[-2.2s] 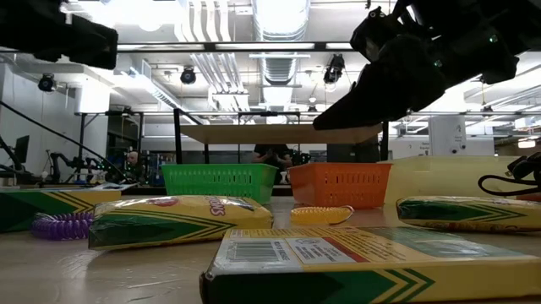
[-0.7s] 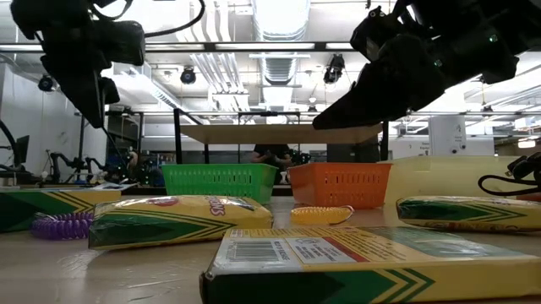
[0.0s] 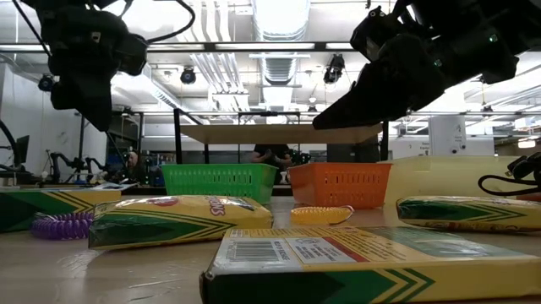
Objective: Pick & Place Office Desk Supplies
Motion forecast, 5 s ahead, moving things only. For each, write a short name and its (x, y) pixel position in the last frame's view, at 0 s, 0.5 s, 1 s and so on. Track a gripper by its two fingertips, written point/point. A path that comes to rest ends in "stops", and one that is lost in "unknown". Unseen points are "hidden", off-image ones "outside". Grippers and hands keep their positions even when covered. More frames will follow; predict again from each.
robot's left gripper: (105, 130)/(107, 124) (85, 171)/(86, 168) (86, 181)/(87, 177) (93, 179)/(98, 171) (93, 182)/(99, 170) (79, 203)/(87, 191) (79, 207)/(86, 196) (81, 207)/(78, 202) stops

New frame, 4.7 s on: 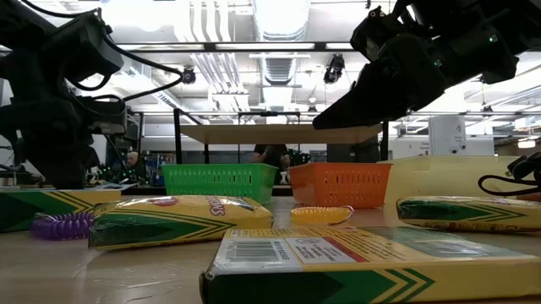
red cable: hidden hidden hidden (93, 154) (118, 118) (177, 68) (218, 63) (239, 99) (260, 145) (281, 191) (285, 201)
green plastic basket: (220, 184) (220, 184) (220, 184) (220, 184) (220, 184) (220, 184) (220, 184) (219, 181) (218, 176) (217, 172) (216, 170)
robot's left gripper: (80, 205)/(80, 204) (80, 204)/(80, 204) (83, 201)/(83, 201) (103, 161)/(103, 161) (139, 108)/(139, 108) (190, 45)/(190, 45) (211, 30)/(211, 30) (246, 83)/(246, 83) (281, 125)/(281, 125) (273, 181)/(273, 181) (271, 191)/(271, 191)

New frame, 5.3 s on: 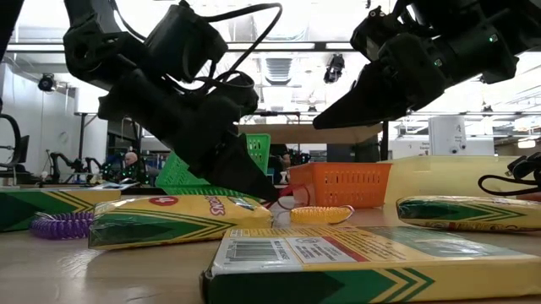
red cable: (285, 201) (286, 206) (286, 212) stops
green plastic basket: (216, 169) (216, 169) (217, 173) (220, 180) (226, 186) stops
robot's left gripper: (271, 190)/(271, 190) (272, 190)/(273, 188) (272, 190)/(274, 187) (261, 146)/(261, 139) (224, 41)/(217, 27) outside (118, 22)/(96, 8) (115, 34)/(93, 20) (115, 35)/(93, 22) (115, 36)/(93, 23) (114, 44)/(92, 32)

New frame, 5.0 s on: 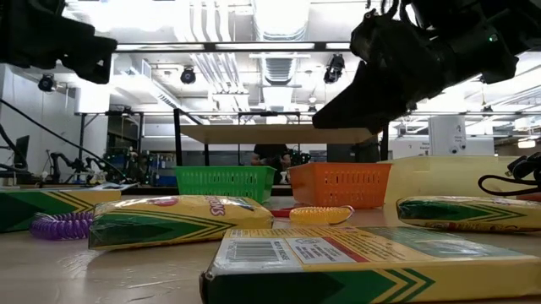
robot's left gripper: (114, 44)/(92, 32) (107, 81)/(85, 74) (91, 129)/(66, 128) (90, 135)/(65, 135) stops
robot's right gripper: (313, 123)/(313, 126) (296, 99)/(294, 97) (304, 106)/(295, 101) (301, 176)/(287, 160) (264, 150)/(264, 147) (259, 201)/(264, 198) (267, 212)/(271, 209) (269, 220)/(273, 217) (270, 220)/(272, 218) (271, 219)/(271, 219) (268, 213)/(268, 213)

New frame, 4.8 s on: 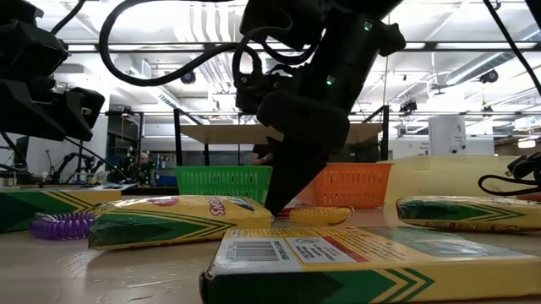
red cable: (286, 213) (283, 192) (285, 108) (324, 57) (393, 63) (430, 104) (441, 133) hidden hidden hidden hidden
robot's right gripper: (271, 218)/(271, 218) (262, 199)/(262, 199) (253, 106)/(253, 106) (318, 29)/(318, 29) (396, 50)/(396, 50) (434, 84)/(434, 84) (437, 137)/(437, 137) (449, 178)/(449, 178) (430, 175)/(430, 175) (434, 178)/(434, 178) (428, 178)/(439, 180)

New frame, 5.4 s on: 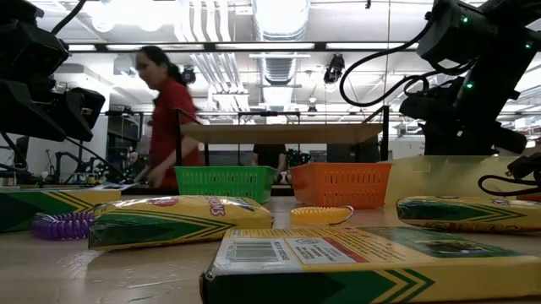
robot's left gripper: (91, 136)/(65, 136) (91, 136)/(65, 136) (91, 136)/(65, 136) (91, 136)/(65, 136) (91, 136)/(65, 136) (91, 136)/(65, 136) (91, 136)/(65, 136) (91, 136)/(66, 136) (107, 114)/(85, 115) (123, 66)/(108, 48) (7, 142)/(17, 123)
robot's right gripper: (425, 177)/(442, 181) (415, 167)/(432, 172) (381, 116)/(396, 124) (344, 38)/(351, 53) (319, 24)/(321, 38) stops

